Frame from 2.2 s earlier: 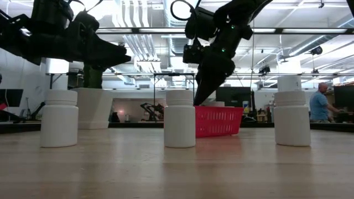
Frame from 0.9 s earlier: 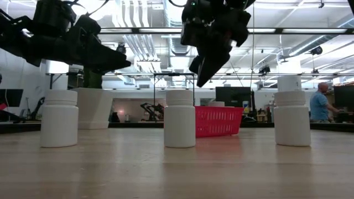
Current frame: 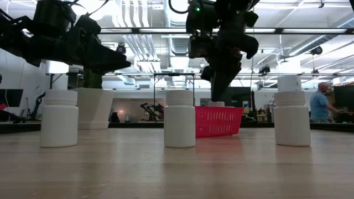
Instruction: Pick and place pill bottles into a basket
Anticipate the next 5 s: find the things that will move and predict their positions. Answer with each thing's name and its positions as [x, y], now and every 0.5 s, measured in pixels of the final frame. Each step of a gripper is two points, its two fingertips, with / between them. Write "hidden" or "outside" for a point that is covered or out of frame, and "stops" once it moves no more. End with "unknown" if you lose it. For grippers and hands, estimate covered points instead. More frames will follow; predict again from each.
robot's left gripper: [131, 64]/[126, 58] [131, 64]/[126, 58] [131, 64]/[126, 58] [131, 64]/[126, 58] [131, 64]/[126, 58] [131, 64]/[126, 58] [131, 64]/[126, 58] [128, 61]/[124, 56] [120, 55]/[114, 50] [121, 57]/[116, 52] [121, 58]/[116, 53]
robot's right gripper: [214, 101]/[214, 101] [218, 106]/[218, 106] [219, 110]/[219, 110] [217, 111]/[217, 111] [214, 111]/[214, 111] [215, 112]/[215, 112] [214, 105]/[214, 105] [204, 57]/[204, 57] [229, 52]/[229, 52] [233, 60]/[233, 60] [232, 59]/[232, 59]

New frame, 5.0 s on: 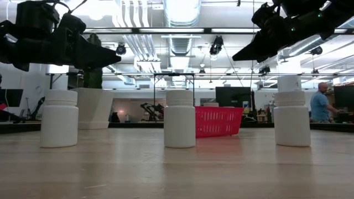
robot's left gripper: [121, 58]/[116, 53] [122, 64]/[118, 60] [123, 64]/[119, 61] [123, 63]/[119, 60] [123, 64]/[118, 61] [122, 65]/[118, 62] [122, 65]/[118, 63] [122, 65]/[118, 63] [122, 66]/[118, 63] [122, 67]/[118, 64] [122, 69]/[117, 67]
robot's right gripper: [232, 59]/[232, 59] [231, 59]/[232, 61] [229, 67]/[232, 69] [229, 68]/[232, 70] [233, 78]/[237, 80] [239, 86]/[245, 88] [237, 83]/[242, 85] [233, 83]/[239, 88] [215, 84]/[222, 88] [204, 80]/[210, 83] [204, 76]/[209, 80]

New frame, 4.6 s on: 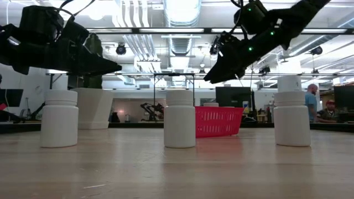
robot's left gripper: [122, 68]/[117, 65] [122, 69]/[117, 67] [122, 69]/[117, 67] [122, 69]/[117, 67] [122, 69]/[117, 67] [121, 69]/[116, 66] [121, 66]/[117, 64] [121, 65]/[117, 61] [122, 60]/[118, 57] stops
robot's right gripper: [204, 79]/[211, 82] [203, 75]/[209, 80] [203, 73]/[208, 79] [201, 66]/[205, 74] [204, 71]/[208, 78] [208, 81]/[213, 85] [209, 74]/[215, 77] [223, 51]/[228, 55] [237, 62]/[241, 69] [240, 87]/[244, 93] [237, 114]/[244, 117]

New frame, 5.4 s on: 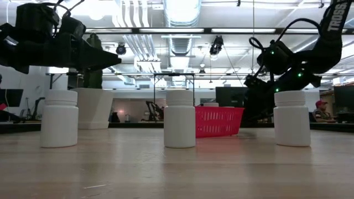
white pill bottle: [228, 119] [228, 119] [228, 119] [228, 119] [228, 119] [228, 119] [228, 119] [228, 119] [228, 117] [225, 113] [219, 91]
robot's left gripper: [122, 60]/[118, 57] [122, 60]/[118, 57] [122, 60]/[118, 57] [122, 60]/[118, 57] [122, 60]/[118, 56] [122, 59]/[118, 56] [122, 59]/[118, 56] [122, 59]/[118, 56] [122, 59]/[118, 56] [122, 59]/[118, 56] [124, 54]/[122, 50]
robot's right gripper: [233, 122]/[241, 123] [229, 128]/[238, 129] [229, 127]/[239, 128] [226, 124]/[236, 125] [224, 123]/[233, 125] [224, 122]/[233, 123] [224, 123]/[233, 124] [227, 124]/[232, 124] [228, 124]/[231, 124] [222, 118]/[225, 118] [217, 96]/[219, 96]

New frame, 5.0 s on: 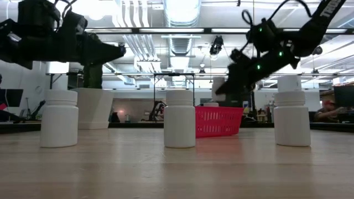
white pill bottle: [218, 89] [216, 72] [215, 65] [214, 60] [213, 55] [213, 48] [212, 45] [211, 48] stops
robot's left gripper: [125, 53]/[122, 49] [140, 51]/[138, 49] [149, 31]/[144, 29] [163, 41]/[161, 40] [180, 11]/[174, 9] [187, 19]/[176, 14] outside [209, 9]/[198, 2] [213, 30]/[209, 22] [211, 34]/[208, 24] [213, 42]/[211, 32]
robot's right gripper: [216, 92]/[218, 93] [213, 73]/[214, 75] [212, 66]/[211, 69] [212, 60]/[210, 64] [212, 59]/[210, 63] [213, 50]/[210, 56] [212, 47]/[209, 52] [211, 50]/[208, 55] [209, 54]/[206, 59] stops

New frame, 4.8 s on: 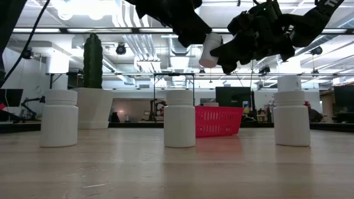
white pill bottle: [210, 50] [210, 50] [210, 50] [210, 50] [210, 50] [210, 49] [210, 49] [210, 48] [204, 48] [198, 48] [194, 48]
robot's left gripper: [213, 42]/[211, 32] [212, 44]/[210, 33] [211, 48]/[209, 38] [215, 46]/[213, 36] [216, 46]/[215, 37] [218, 49]/[217, 42] [218, 46]/[217, 39] [218, 45]/[216, 38] [216, 47]/[214, 41] [208, 40]/[207, 35] [201, 49]/[200, 44]
robot's right gripper: [209, 54]/[206, 59] [209, 54]/[206, 59] [209, 54]/[206, 59] [209, 54]/[206, 59] [209, 54]/[206, 59] [209, 54]/[206, 59] [209, 53]/[205, 58] [209, 54]/[204, 61] [206, 59]/[203, 66] [207, 62]/[204, 69] [209, 78]/[210, 80]

